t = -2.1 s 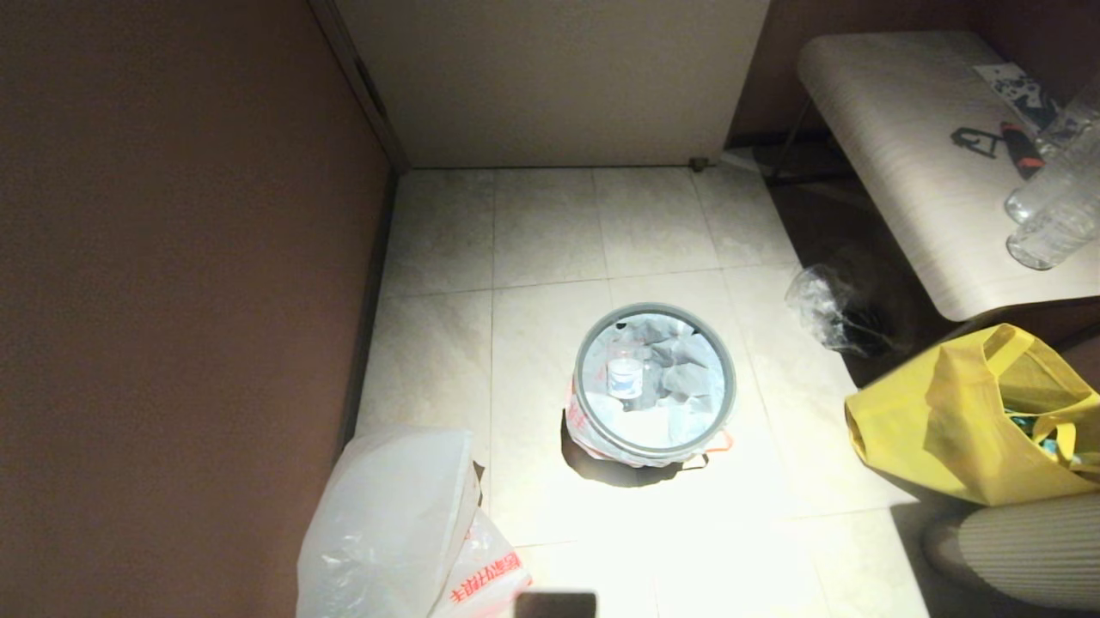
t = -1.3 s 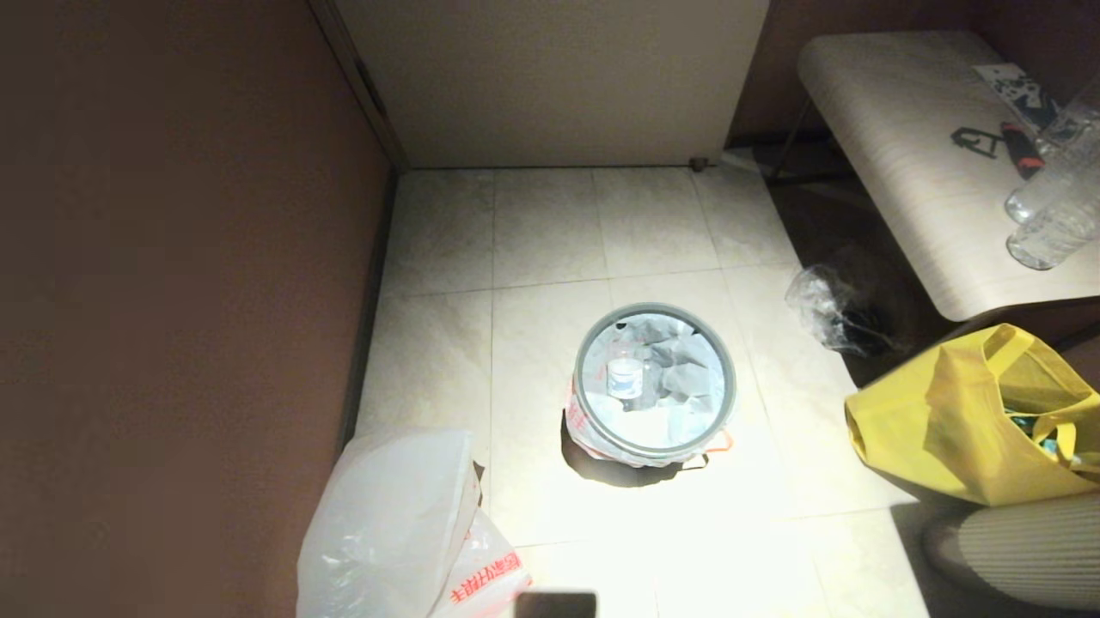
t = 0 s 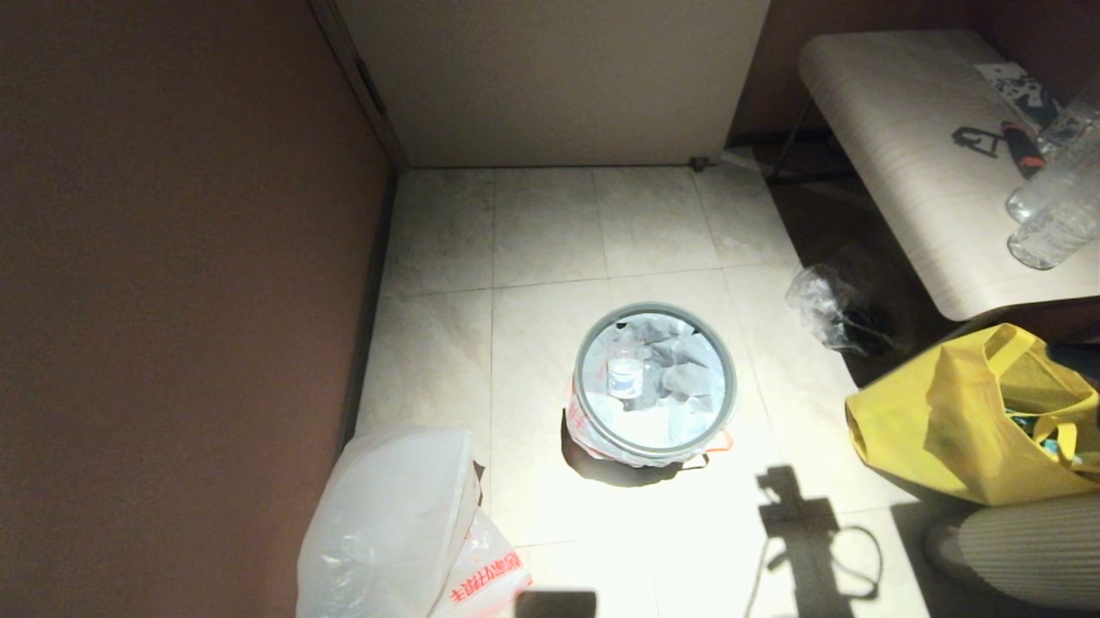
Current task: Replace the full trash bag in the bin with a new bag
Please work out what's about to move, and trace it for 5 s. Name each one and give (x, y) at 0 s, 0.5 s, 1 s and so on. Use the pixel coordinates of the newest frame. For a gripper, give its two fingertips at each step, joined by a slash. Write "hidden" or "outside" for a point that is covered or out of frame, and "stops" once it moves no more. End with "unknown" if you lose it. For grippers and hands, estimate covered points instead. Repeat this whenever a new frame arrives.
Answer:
gray bin rim ring: (655, 379) (655, 379) (655, 379) (655, 379) (655, 379) (655, 380) (655, 382) (666, 408) (699, 483) (732, 559) (748, 594)
robot's right gripper: (1053, 344)/(1055, 344) (833, 319)/(834, 319) (753, 354)/(754, 354) (724, 364)/(755, 361) (710, 365)/(756, 361) (732, 370)/(733, 370) (738, 366)/(740, 366) (747, 371)/(749, 371) (777, 384)/(778, 384) (839, 429)/(840, 429) (828, 449)/(829, 449)

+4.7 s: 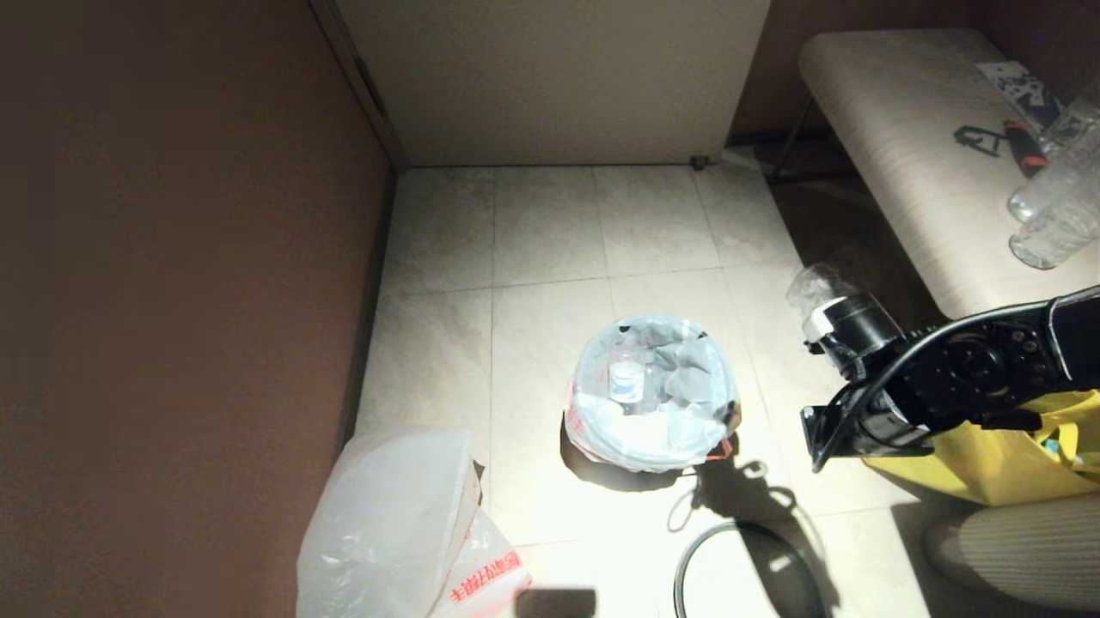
robot's right gripper: (836, 439)/(838, 439) (827, 451)/(829, 451) (825, 458)/(826, 459) (789, 447)/(791, 447) (775, 438)/(776, 438) (742, 423)/(770, 431) (723, 430)/(766, 441) (712, 433)/(760, 445) (715, 443)/(767, 452) (721, 455)/(774, 462) (735, 453)/(761, 457)

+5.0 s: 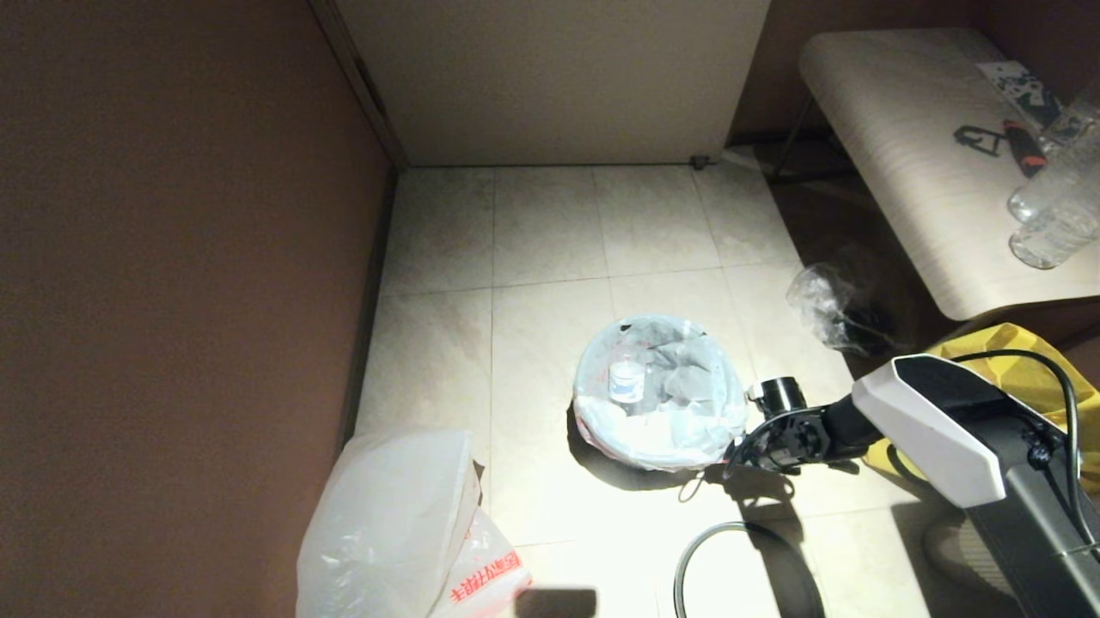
robot's right gripper: (735, 453)/(761, 457) (748, 432)/(749, 432) (754, 412)/(755, 412) (745, 401)/(746, 401) (714, 377)/(715, 377) (703, 376)/(705, 376) (692, 375)/(693, 375) (685, 396)/(686, 395) (682, 392)/(683, 392) (667, 381)/(668, 381) (649, 399)/(650, 399)

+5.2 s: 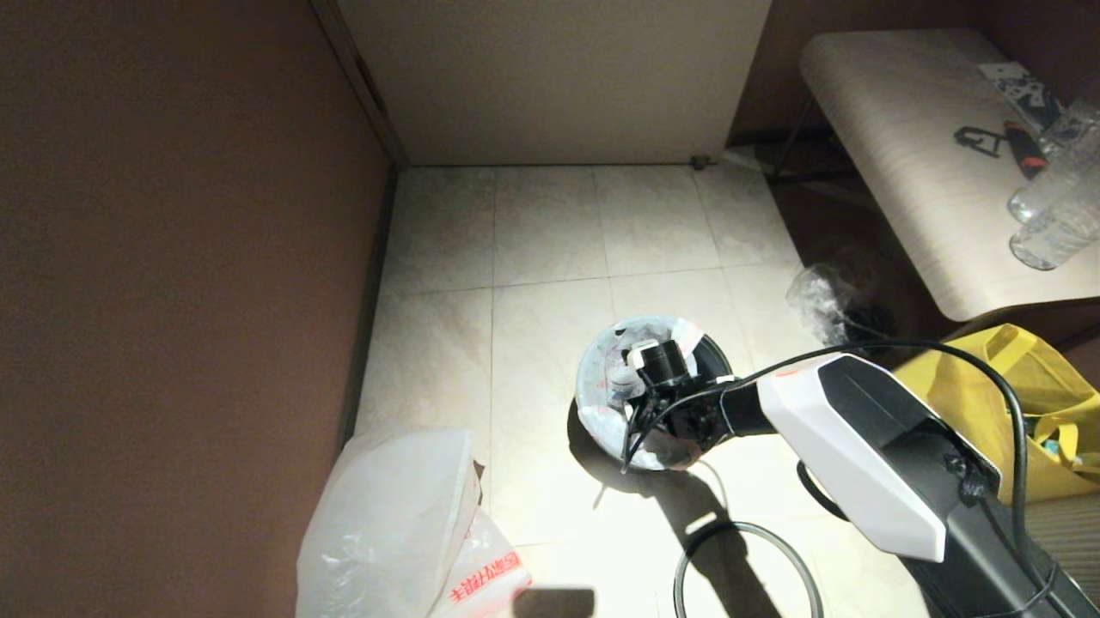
filled white drawstring trash bag: (643, 393) (638, 393) (618, 385) (607, 378) (619, 379) (621, 372) (622, 390) (626, 360) (630, 330) (703, 227) (758, 195)
black round trash bin: (655, 395) (655, 396) (632, 389) (622, 385) (632, 390) (631, 385) (641, 390) stops
robot's right gripper: (649, 399)/(650, 399) (639, 363)/(640, 363) (640, 329)/(641, 329) (643, 320)/(644, 320) (654, 337)/(656, 337) (656, 317)/(657, 317) (648, 316)/(649, 316) (641, 274)/(642, 274) (669, 160)/(671, 161) outside outside

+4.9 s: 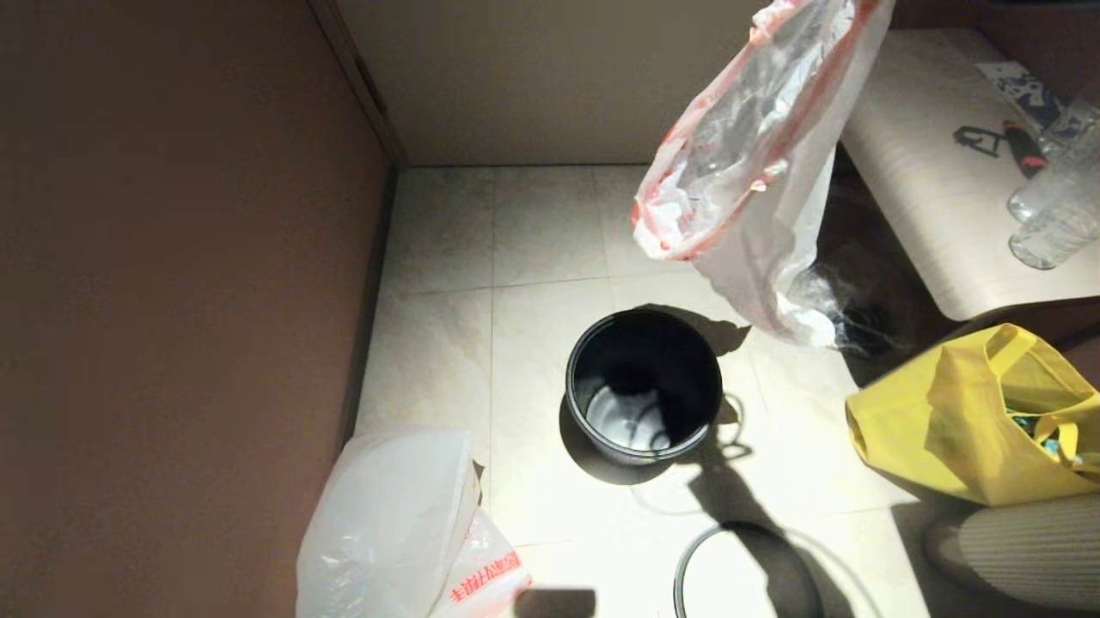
filled white drawstring trash bag: (760, 172) (753, 260) (748, 315) (745, 320) (742, 325) (744, 327) (757, 324) (763, 313) (699, 309) (679, 307) (679, 307)
robot's right gripper: outside (863, 88)/(865, 89) (829, 266)/(830, 266) (817, 302)/(834, 304) (796, 293)/(841, 308) (780, 260)/(827, 294) (782, 218)/(811, 275) (798, 161)/(802, 240) (856, 54)/(819, 160) (873, 34)/(844, 105) (822, 100)/(821, 102)

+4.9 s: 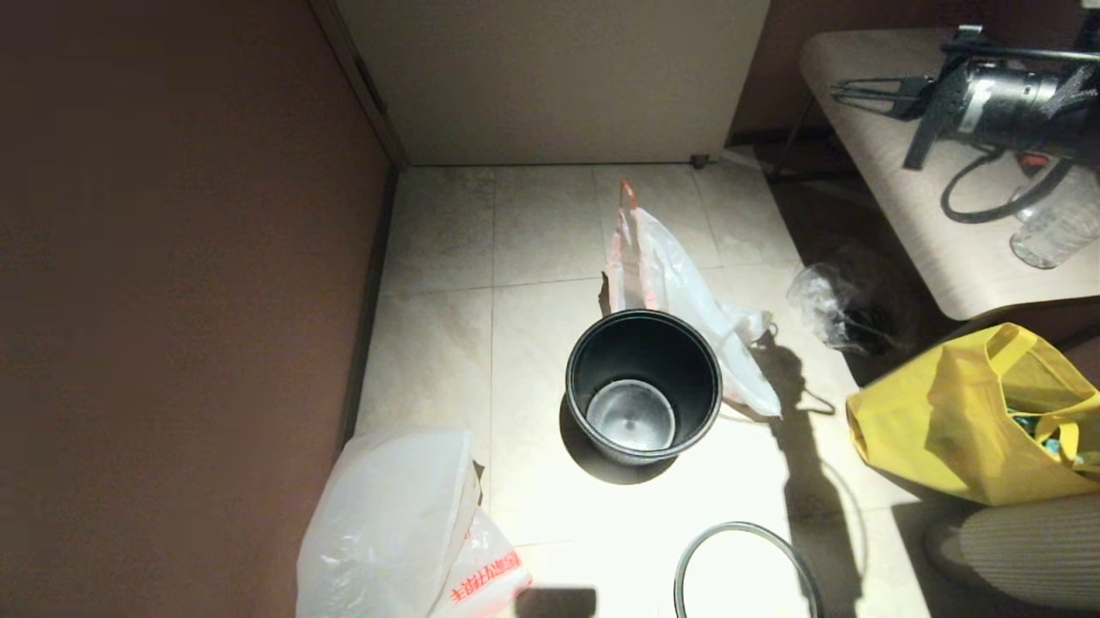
robot's right gripper: (831, 87)/(830, 90) (789, 172)/(789, 174) (795, 206)/(796, 207) (851, 213)/(853, 213) (1022, 231)/(1024, 231) outside outside stops

